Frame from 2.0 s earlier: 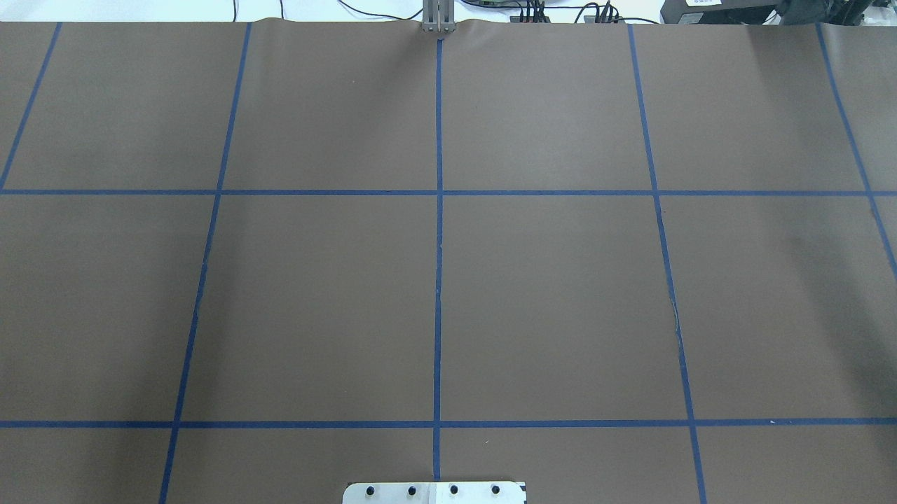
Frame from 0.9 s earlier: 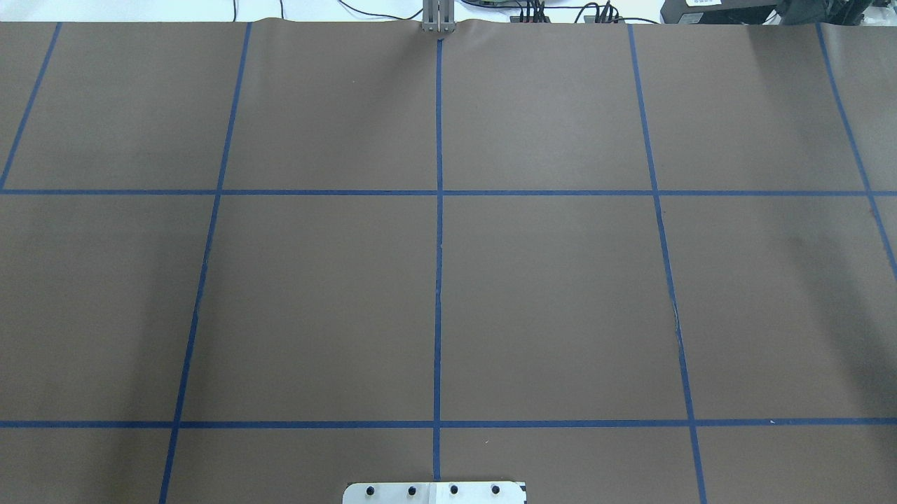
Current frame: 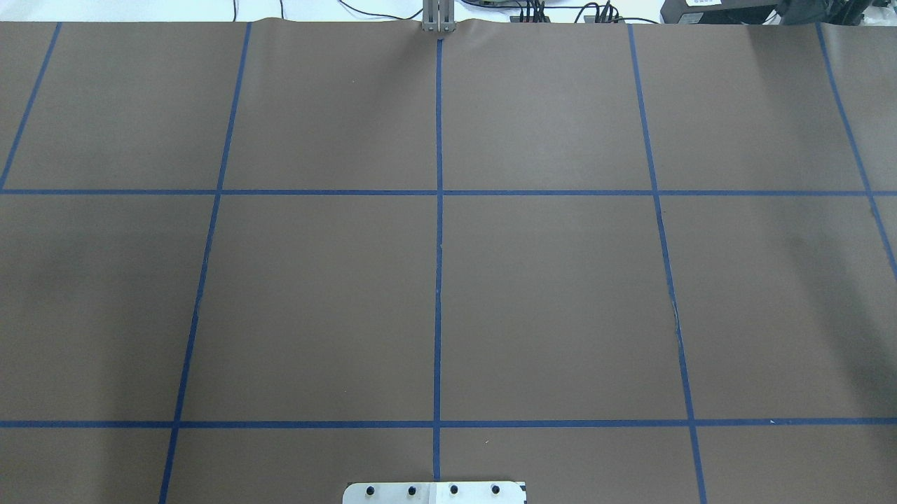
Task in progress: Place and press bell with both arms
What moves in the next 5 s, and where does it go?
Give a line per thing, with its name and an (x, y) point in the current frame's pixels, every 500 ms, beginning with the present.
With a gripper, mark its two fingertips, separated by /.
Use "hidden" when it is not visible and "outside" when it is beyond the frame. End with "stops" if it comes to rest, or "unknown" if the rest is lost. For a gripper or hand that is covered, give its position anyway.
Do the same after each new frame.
robot's left gripper: outside outside outside outside outside outside outside outside outside outside (59, 283)/(102, 285)

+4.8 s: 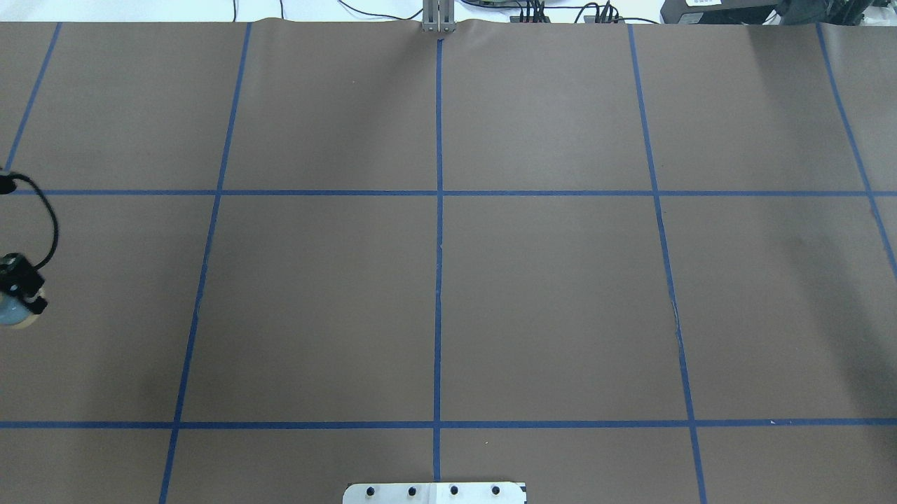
blue bell: (13, 305) (212, 271) (345, 265) (433, 264) (438, 271) (439, 275) stops
robot's left gripper: outside/(40, 312) (192, 274)/(236, 272) (371, 267)/(411, 263) (419, 273)/(455, 269) (421, 278)/(457, 275) (423, 282)/(459, 278) (423, 283)/(458, 280) (421, 284)/(457, 280) (419, 279)/(463, 274) (406, 261)/(454, 256) (302, 279)/(351, 276)
robot's right gripper: outside outside outside outside outside outside outside outside outside outside (821, 222)/(866, 215)

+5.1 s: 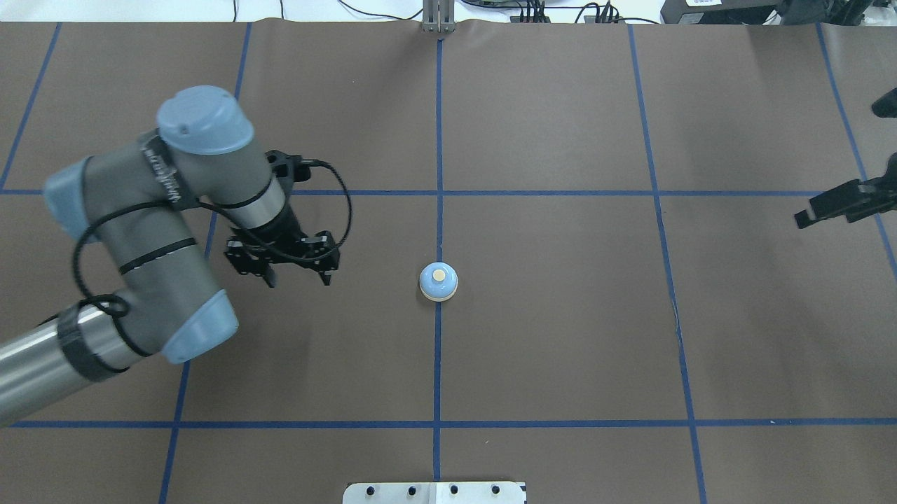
robot's left gripper: (280, 281)/(330, 280) (151, 284)/(202, 286) (44, 269)/(98, 277) (26, 265)/(81, 273) (24, 264)/(81, 273) (25, 263)/(82, 272) (26, 263)/(84, 272) (25, 263)/(83, 272) (3, 256)/(60, 267) outside outside
robot's right gripper: (798, 222)/(844, 217) (623, 248)/(669, 251) (494, 288)/(496, 288) (446, 283)/(446, 283) (440, 280)/(440, 280) (440, 277)/(440, 277) (437, 276)/(437, 276) (472, 253)/(472, 253) (626, 224)/(626, 224) (835, 212)/(835, 212) outside

